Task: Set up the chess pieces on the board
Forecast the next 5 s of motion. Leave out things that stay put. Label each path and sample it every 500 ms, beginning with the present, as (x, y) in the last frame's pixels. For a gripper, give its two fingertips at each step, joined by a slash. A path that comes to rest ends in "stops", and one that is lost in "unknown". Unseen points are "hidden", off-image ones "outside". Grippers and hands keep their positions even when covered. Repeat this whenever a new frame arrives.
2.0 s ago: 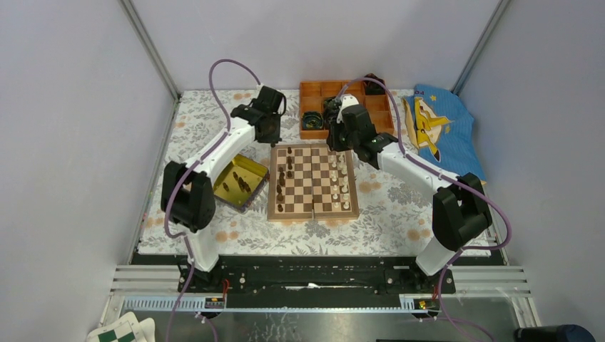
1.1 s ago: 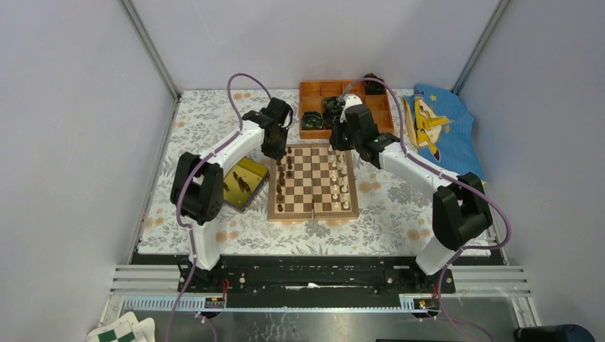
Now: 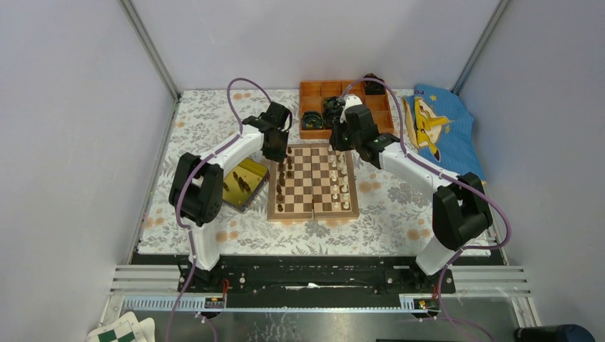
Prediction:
robot's left gripper: (278, 160)/(280, 160) (279, 160)/(280, 160) (279, 160)/(281, 161) (279, 161)/(281, 161) (278, 161)/(283, 161) (274, 149)/(282, 150) (249, 160)/(262, 159) (232, 174)/(245, 173) (233, 178)/(243, 176) (234, 180)/(242, 179) (236, 181)/(240, 181)

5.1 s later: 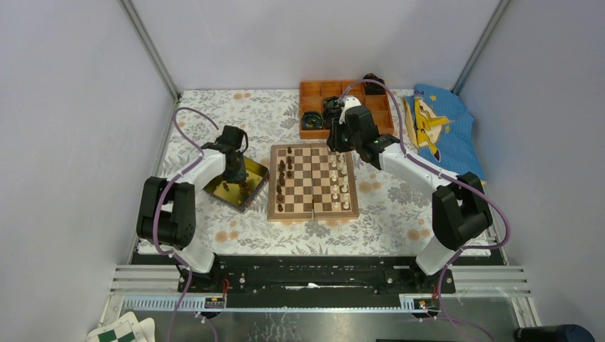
dark chess piece: (241, 186) (240, 183) (236, 177) (262, 153) (273, 149) (278, 153) (280, 155) stops
robot's left gripper: (237, 181)/(240, 181) (238, 181)/(238, 181) (236, 173)/(236, 173) (260, 147)/(260, 146) (271, 146)/(271, 146) (276, 151)/(276, 151) (279, 153)/(279, 153) stops

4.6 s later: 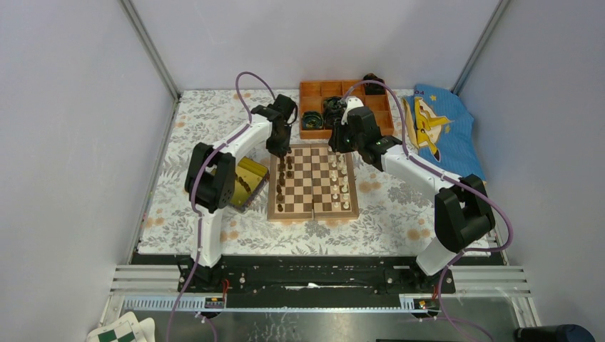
robot's left gripper: (278, 156)/(279, 156) (276, 155)/(282, 156) (262, 140)/(270, 140) (227, 165)/(238, 160) (225, 167)/(235, 163) (228, 171)/(236, 168) (231, 174)/(234, 172) (232, 173)/(233, 172) (232, 164)/(233, 164) (271, 154)/(272, 154) (290, 168)/(292, 168)
robot's right gripper: (330, 142)/(336, 141) (330, 143)/(335, 142) (329, 142)/(335, 141) (328, 141)/(333, 140) (328, 141)/(333, 140) (328, 142)/(333, 141) (328, 142)/(333, 141) (328, 142)/(333, 141) (327, 141)/(333, 140) (329, 140)/(334, 139) (340, 141)/(348, 141)

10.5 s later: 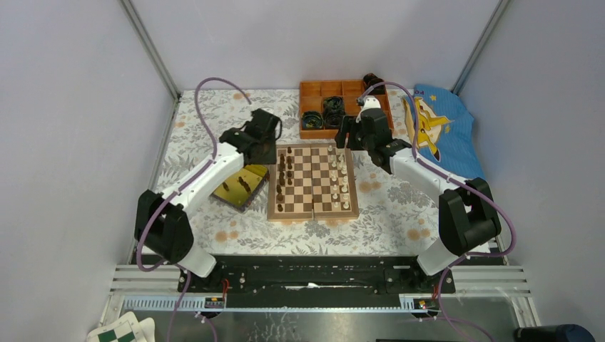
robot's left gripper: (262, 160)/(270, 160) (235, 169)/(246, 165) (232, 178)/(241, 174) (234, 181)/(242, 178) (237, 179)/(239, 178) (237, 177)/(238, 177) (246, 167)/(247, 167) (276, 171)/(277, 171) (288, 183)/(289, 184) (291, 187)/(292, 187) (289, 191)/(291, 192)

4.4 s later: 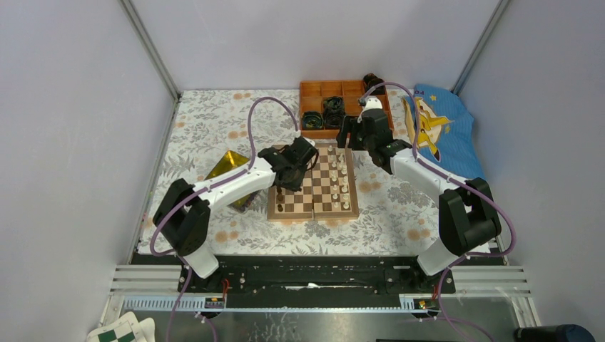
robot's left gripper: (291, 186)/(292, 187) (290, 191)/(291, 192) (288, 190)/(289, 190) (287, 189)/(290, 190) (287, 189)/(291, 190) (287, 171)/(298, 173) (233, 160)/(249, 153) (213, 182)/(227, 173) (217, 186)/(228, 178) (220, 185)/(226, 182) (222, 183)/(223, 182)

